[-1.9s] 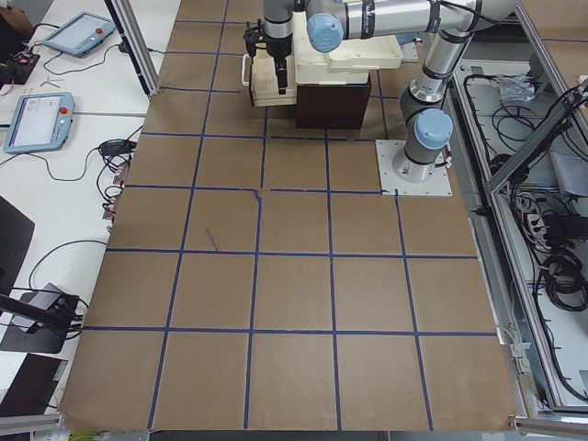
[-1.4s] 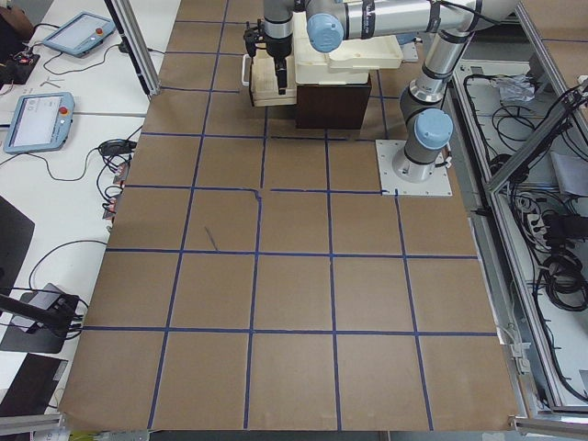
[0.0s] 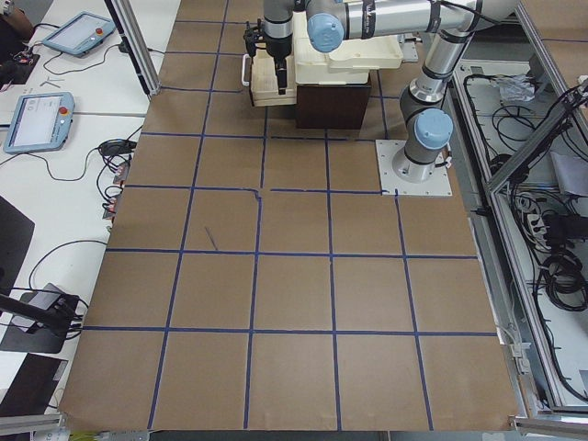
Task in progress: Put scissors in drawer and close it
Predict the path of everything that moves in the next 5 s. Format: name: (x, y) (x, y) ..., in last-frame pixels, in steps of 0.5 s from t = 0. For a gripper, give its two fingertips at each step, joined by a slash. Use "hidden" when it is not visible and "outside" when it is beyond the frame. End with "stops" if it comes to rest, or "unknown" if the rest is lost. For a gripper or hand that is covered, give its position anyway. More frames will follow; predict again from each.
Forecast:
robot's right gripper: outside outside (295, 5)/(278, 0) (297, 8)/(281, 5) (300, 10)/(284, 8) (302, 10)/(286, 8) (302, 11)/(288, 10) (298, 12)/(291, 11) (293, 2)/(287, 1) outside outside

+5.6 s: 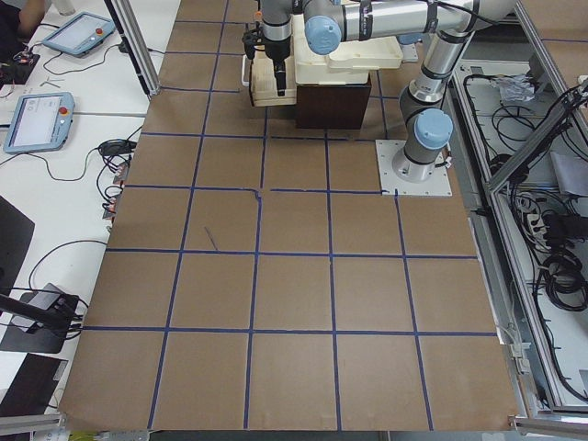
orange-handled scissors: (263, 13) (265, 30) (267, 47) (270, 61) (271, 65) (273, 69) (273, 71) stops
robot's right gripper: (269, 11)/(261, 10) (269, 33)/(261, 32) (272, 43)/(264, 43) (274, 55)/(267, 55) (277, 61)/(270, 61) (280, 64)/(273, 64) (278, 66)/(271, 66) (276, 69)/(269, 69) (277, 70)/(269, 69) (278, 71)/(271, 70) (283, 68)/(265, 67)

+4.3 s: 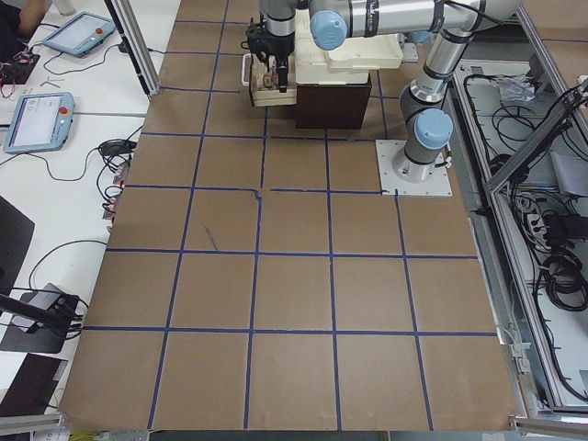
orange-handled scissors: (273, 74) (273, 76) (274, 76) (274, 76) (274, 76) (274, 76) (274, 76) (275, 76) (276, 76) (279, 76) (286, 76)
wooden drawer with white handle: (273, 79) (273, 79) (273, 79) (273, 79) (273, 79) (273, 79) (273, 79) (274, 79) (275, 79) (278, 79) (286, 78)
robot's left gripper: (283, 92)/(283, 74) (283, 92)/(283, 74) (283, 92)/(283, 74) (279, 90)/(278, 72) (250, 93)/(250, 74) (225, 109)/(225, 89) (234, 110)/(233, 90) (241, 112)/(240, 92) (249, 112)/(247, 92) (255, 111)/(253, 91) (263, 110)/(260, 90)
robot's right gripper: (278, 71)/(271, 70) (281, 71)/(268, 70) (281, 56)/(259, 53) (272, 21)/(251, 13) outside outside outside stops

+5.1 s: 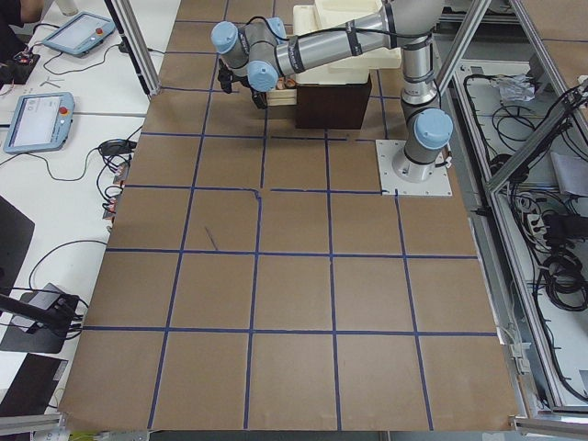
wooden drawer with white handle: (288, 78) (294, 78) (300, 78) (308, 78) (312, 78) stops
robot's left gripper: (265, 109)/(261, 89) (271, 104)/(266, 84) (280, 101)/(274, 82) (290, 101)/(283, 83) (298, 99)/(290, 82) (301, 98)/(293, 81) (296, 98)/(288, 80) (263, 91)/(260, 71) (263, 84)/(265, 66) (276, 86)/(278, 70) (280, 88)/(281, 72)

